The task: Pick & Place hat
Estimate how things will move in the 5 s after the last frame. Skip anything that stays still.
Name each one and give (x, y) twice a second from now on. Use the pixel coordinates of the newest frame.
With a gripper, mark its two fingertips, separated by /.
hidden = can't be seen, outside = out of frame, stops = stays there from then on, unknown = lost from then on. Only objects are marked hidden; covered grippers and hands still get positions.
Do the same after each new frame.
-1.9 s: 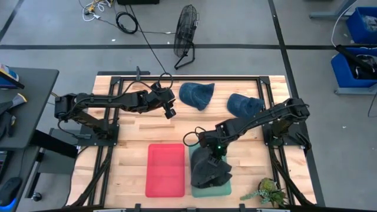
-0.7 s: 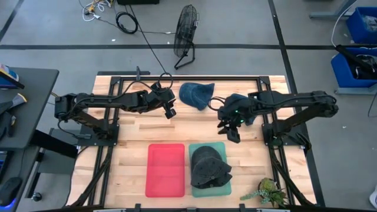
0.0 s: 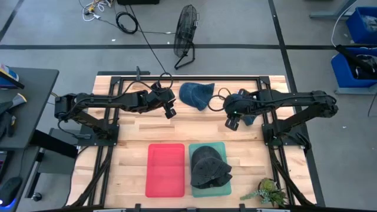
robot's right gripper: (227, 114)/(229, 108) (227, 112)/(230, 107) (225, 112)/(228, 107) (236, 119)/(239, 114) (245, 116)/(249, 110) (248, 117)/(251, 112) (243, 114)/(245, 108) (244, 108)/(246, 102) (249, 106)/(250, 101) (248, 105)/(249, 100) (251, 100)/(251, 100)

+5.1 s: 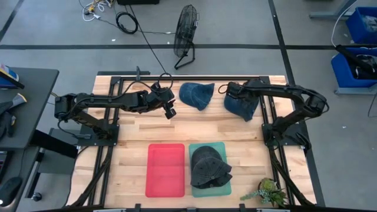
blue denim cap: (242, 105) (242, 105) (242, 104) (242, 103) (241, 103) (226, 95) (200, 79) (198, 79) (192, 78) (193, 80) (192, 85)
robot's left gripper: (172, 95)/(175, 100) (172, 96)/(175, 100) (172, 96)/(175, 100) (172, 96)/(175, 100) (172, 96)/(175, 100) (178, 100)/(181, 104) (183, 91)/(185, 96) (185, 93)/(187, 98) (181, 85)/(184, 89) (180, 84)/(182, 88) (180, 91)/(180, 92)
robot's right gripper: (251, 101)/(252, 100) (247, 95)/(248, 93) (243, 99)/(244, 93) (242, 99)/(243, 95) (247, 100)/(247, 99) (232, 92)/(232, 92) (205, 79)/(205, 79) (205, 80)/(205, 80) (199, 80)/(200, 80) (200, 85)/(201, 85) (198, 87)/(199, 86)

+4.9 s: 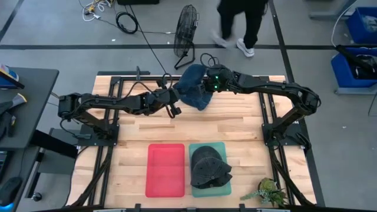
blue denim cap: (193, 81) (188, 100) (179, 122) (177, 152) (173, 164) (171, 169) (170, 170) stops
robot's left gripper: (180, 90)/(180, 90) (181, 98)/(181, 99) (173, 109)/(173, 109) (168, 145)/(168, 145) (164, 160)/(164, 160) (165, 164)/(165, 164) (161, 169)/(162, 170) (158, 170)/(162, 174) (169, 140)/(173, 143) (173, 106)/(178, 108) (173, 104)/(177, 107)
robot's right gripper: (199, 85)/(199, 85) (200, 89)/(203, 87) (203, 91)/(205, 88) (203, 92)/(205, 89) (203, 92)/(206, 89) (205, 94)/(208, 91) (205, 94)/(208, 91) (206, 94)/(208, 91) (208, 96)/(211, 93) (213, 102)/(215, 98) (213, 100)/(213, 95)

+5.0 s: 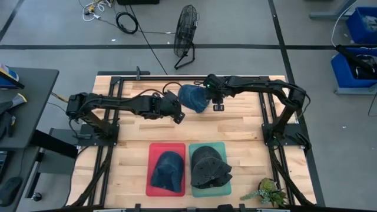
blue denim cap: (195, 98) (195, 98) (195, 97) (190, 99) (179, 106) (173, 112) (173, 116) (173, 117) stops
robot's left gripper: (173, 104)/(177, 107) (173, 103)/(176, 106) (173, 103)/(176, 106) (174, 106)/(178, 109) (174, 108)/(178, 110) (174, 114)/(178, 116) (175, 117)/(179, 119) (176, 117)/(180, 119) (176, 119)/(179, 120) (178, 120)/(178, 121) (173, 125)/(173, 125)
robot's right gripper: (213, 100)/(213, 95) (203, 109)/(203, 104) (199, 110)/(200, 105) (197, 108)/(197, 107) (183, 113)/(183, 113) (181, 120)/(181, 120) (180, 125)/(180, 125) (183, 128)/(183, 128) (180, 127)/(180, 127) (179, 127)/(179, 127) (182, 126)/(182, 123)

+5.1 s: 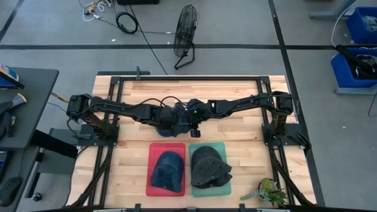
blue denim cap: (172, 120) (173, 121) (173, 121) (173, 122) (174, 122) (167, 159) (164, 163) (167, 168) stops
robot's left gripper: (171, 125)/(171, 125) (171, 122)/(172, 124) (178, 118)/(179, 125) (178, 124)/(178, 125) (180, 124)/(180, 124) (163, 156)/(163, 156) (160, 173)/(160, 173) (163, 171)/(163, 171) (169, 168)/(167, 169) (173, 163)/(173, 165) (174, 138)/(174, 140)
robot's right gripper: (183, 127)/(182, 123) (199, 117)/(198, 112) (220, 108)/(221, 103) (220, 108)/(221, 103) (220, 109)/(222, 103) (221, 109)/(222, 103) (220, 109)/(222, 104) stops

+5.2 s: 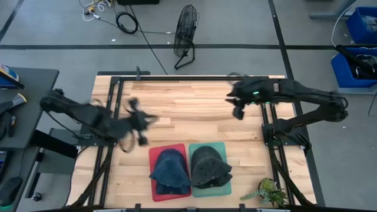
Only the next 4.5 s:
robot's left gripper: (159, 117)/(159, 119) (129, 101)/(129, 103) (134, 106)/(135, 108) (142, 119)/(142, 121) stops
robot's right gripper: (225, 102)/(226, 98) (238, 104)/(238, 101) (240, 111)/(240, 108) (236, 117)/(236, 114) stops

